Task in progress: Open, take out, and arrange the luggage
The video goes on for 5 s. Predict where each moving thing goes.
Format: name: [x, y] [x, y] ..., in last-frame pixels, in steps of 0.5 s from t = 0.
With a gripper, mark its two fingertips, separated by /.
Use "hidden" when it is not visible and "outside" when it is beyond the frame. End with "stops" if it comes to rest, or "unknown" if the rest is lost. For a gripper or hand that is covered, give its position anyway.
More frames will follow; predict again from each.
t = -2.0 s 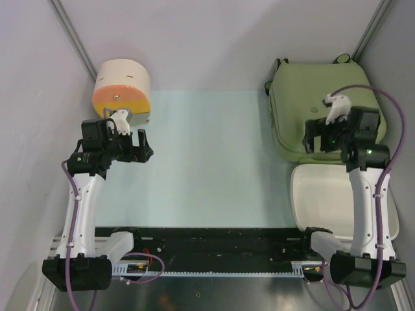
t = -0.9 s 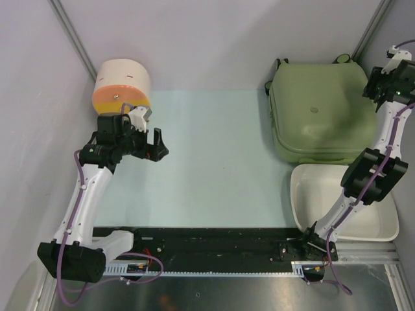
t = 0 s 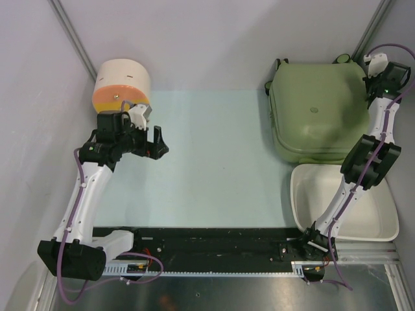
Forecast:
green wheeled suitcase: [325, 113] [325, 113] [325, 113] [325, 113] [323, 113] [303, 114] [249, 119] [216, 122] stops
robot's left gripper: [148, 143]/[168, 148] [149, 142]/[168, 148] [149, 141]/[168, 147] [149, 140]/[168, 147] [148, 139]/[168, 145] [149, 138]/[168, 145] [153, 139]/[171, 144] [151, 138]/[168, 144] [153, 179]/[168, 173] [164, 192]/[177, 177] [173, 176]/[186, 162]
robot's right gripper: [375, 91]/[375, 91] [360, 85]/[360, 85] [354, 82]/[354, 82] [377, 94]/[377, 94] [370, 95]/[370, 95] [353, 99]/[353, 99] [282, 128]/[283, 127] [265, 142]/[270, 140] [277, 139]/[285, 135] [281, 141]/[289, 136] [281, 140]/[290, 135]

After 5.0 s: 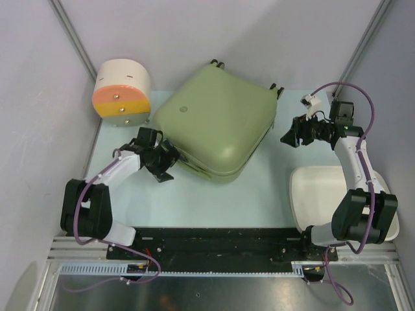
green wheeled suitcase: [217, 122] [226, 121] [226, 121] [226, 121] [228, 121] [222, 125] [217, 127] [217, 127] [215, 129] [211, 134] [208, 137]
robot's left gripper: [174, 177]/[187, 162] [179, 172]/[192, 158] [173, 176]/[188, 164] [179, 171]/[193, 159] [184, 171]/[195, 161] [177, 164]/[178, 163] [171, 166]/[172, 165] [171, 166]/[172, 165] [170, 167]/[171, 166] [165, 173]/[166, 172] [161, 176]/[162, 175]
robot's right gripper: [281, 139]/[290, 135] [283, 138]/[292, 134] [284, 139]/[293, 135] [286, 139]/[295, 135] [288, 137]/[298, 134] [292, 150]/[301, 146] [274, 160]/[282, 153] [266, 148]/[272, 144] [274, 145]/[274, 145] [273, 153]/[273, 153] [265, 156]/[265, 156]

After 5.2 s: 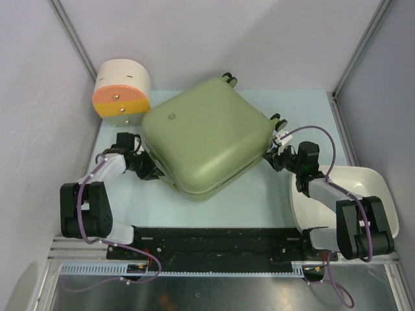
green wheeled suitcase: [207, 137] [206, 139] [205, 142] [205, 139] [204, 130] [202, 123] [201, 120] [202, 121] stops
robot's left gripper: [161, 176]/[162, 175] [160, 176]/[161, 175] [153, 180]/[154, 179] [153, 176]/[154, 175] [156, 168]/[157, 168] [157, 162]/[158, 162] [156, 160]/[157, 160] [150, 161]/[159, 156] [145, 163]/[161, 155] [143, 161]/[157, 152] [140, 160]/[154, 150]
robot's right gripper: [263, 155]/[265, 154] [265, 156]/[265, 156] [270, 157]/[270, 157] [269, 144]/[269, 144] [266, 131]/[266, 131] [260, 116]/[260, 116] [249, 106]/[249, 106] [256, 105]/[262, 99] [256, 106]/[263, 108] [255, 116]/[259, 118] [261, 143]/[263, 146]

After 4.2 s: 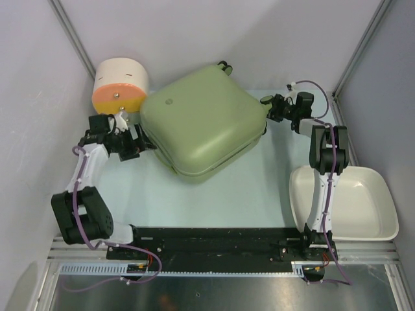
green wheeled suitcase: [204, 122] [203, 122] [203, 123] [203, 123] [204, 125] [207, 131] [210, 135] [207, 137] [204, 139] [203, 135] [204, 130]
robot's left gripper: [140, 155]/[156, 148] [140, 159]/[154, 150] [141, 159]/[154, 150] [141, 160]/[155, 151] [142, 160]/[155, 151] [141, 159]/[154, 150] [142, 158]/[155, 151] [150, 161]/[161, 160] [135, 175]/[148, 181] [150, 154]/[163, 159] [148, 131]/[166, 146]
robot's right gripper: [256, 111]/[262, 114] [259, 125]/[263, 128] [269, 134]/[272, 138] [260, 118]/[265, 123] [260, 127]/[261, 127] [269, 155]/[272, 160] [282, 130]/[288, 133] [266, 150]/[268, 149] [249, 169]/[251, 167] [234, 170]/[238, 164] [252, 171]/[263, 157]

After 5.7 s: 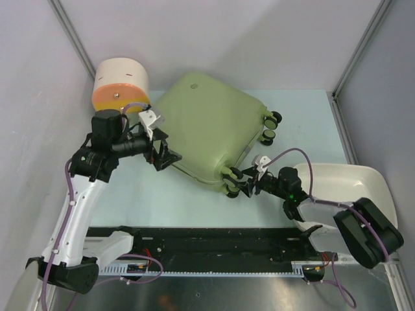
robot's left gripper: [169, 137]/[182, 156] [187, 144]/[195, 168] [228, 167]/[222, 193] [242, 169]/[231, 191] [241, 174]/[235, 184] [227, 183]/[221, 193] [221, 187]/[215, 197] [222, 188]/[215, 197] [223, 187]/[214, 198] [190, 138]/[196, 163] [137, 159]/[155, 157]
robot's right gripper: [234, 183]/[241, 171] [231, 174]/[233, 171] [234, 171]/[234, 171] [234, 171]/[234, 171] [237, 169]/[237, 169] [251, 156]/[251, 156] [269, 142]/[269, 142] [263, 126]/[263, 126] [253, 119]/[257, 114] [280, 95]/[293, 89] [264, 118]/[275, 118]

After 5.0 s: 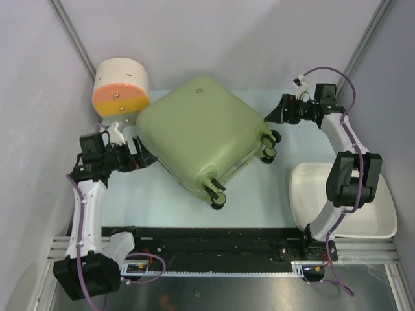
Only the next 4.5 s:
green wheeled suitcase: [202, 135] [208, 132] [220, 123] [219, 122] [218, 122] [216, 122] [215, 120] [210, 121] [200, 122] [200, 122]
robot's left gripper: [139, 162]/[156, 158] [167, 150]/[179, 147] [175, 134]/[188, 131] [163, 138]/[177, 137] [157, 141]/[171, 138] [160, 138]/[173, 132] [170, 115]/[184, 112] [168, 112]/[185, 118] [176, 160]/[192, 174] [188, 168]/[200, 180]
robot's right gripper: [264, 120]/[275, 120] [260, 154]/[266, 155] [269, 155]/[277, 151] [304, 113]/[315, 115] [275, 134]/[281, 136] [263, 152]/[267, 154] [254, 165]/[258, 166] [221, 183]/[225, 181] [236, 170]/[247, 162] [245, 170]/[258, 163]

